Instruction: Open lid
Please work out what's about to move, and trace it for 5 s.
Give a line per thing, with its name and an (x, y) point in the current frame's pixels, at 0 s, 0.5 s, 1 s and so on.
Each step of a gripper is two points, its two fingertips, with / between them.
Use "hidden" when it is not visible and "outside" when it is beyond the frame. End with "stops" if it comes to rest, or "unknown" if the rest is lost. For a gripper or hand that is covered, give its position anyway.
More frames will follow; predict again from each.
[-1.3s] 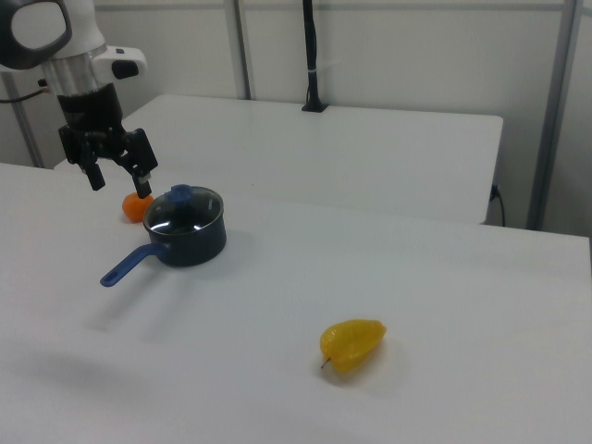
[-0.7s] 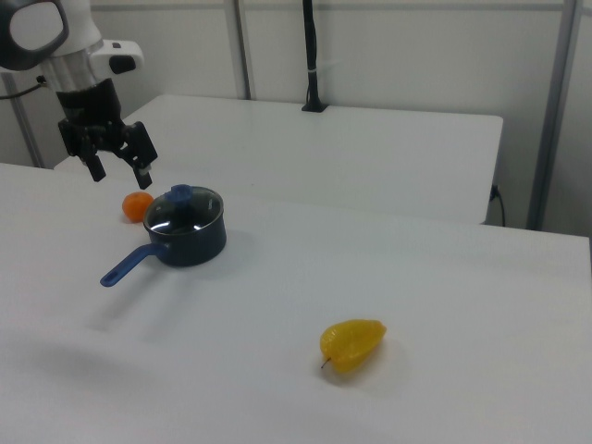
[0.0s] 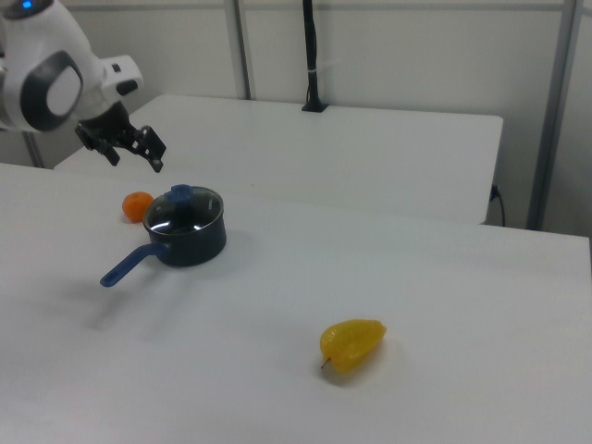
glass lid with blue knob: (183, 209) (183, 209) (183, 209) (183, 209) (183, 208) (183, 203) (187, 226) (194, 266) (201, 305) (200, 312) (199, 319)
robot gripper: (115, 165)/(158, 171) (133, 178)/(173, 184) (151, 191)/(188, 196) (161, 197)/(191, 201) (167, 199)/(190, 201) (167, 193)/(189, 196) (172, 215)/(194, 219) (180, 253)/(202, 258) (188, 290)/(210, 295) (181, 295)/(209, 304) (174, 300)/(208, 313)

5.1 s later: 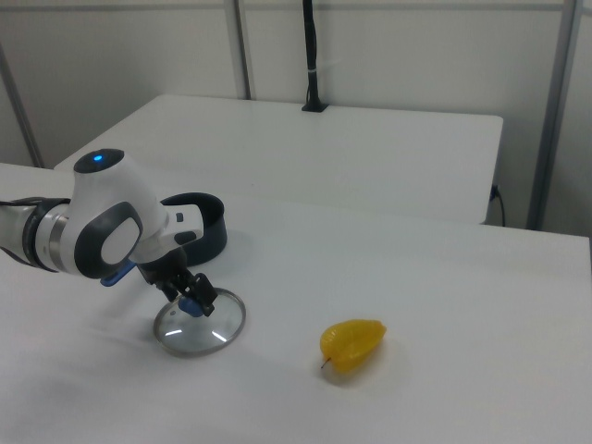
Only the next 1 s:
robot gripper: (173, 301)/(208, 314) (149, 245)/(187, 258) (135, 214)/(176, 227)

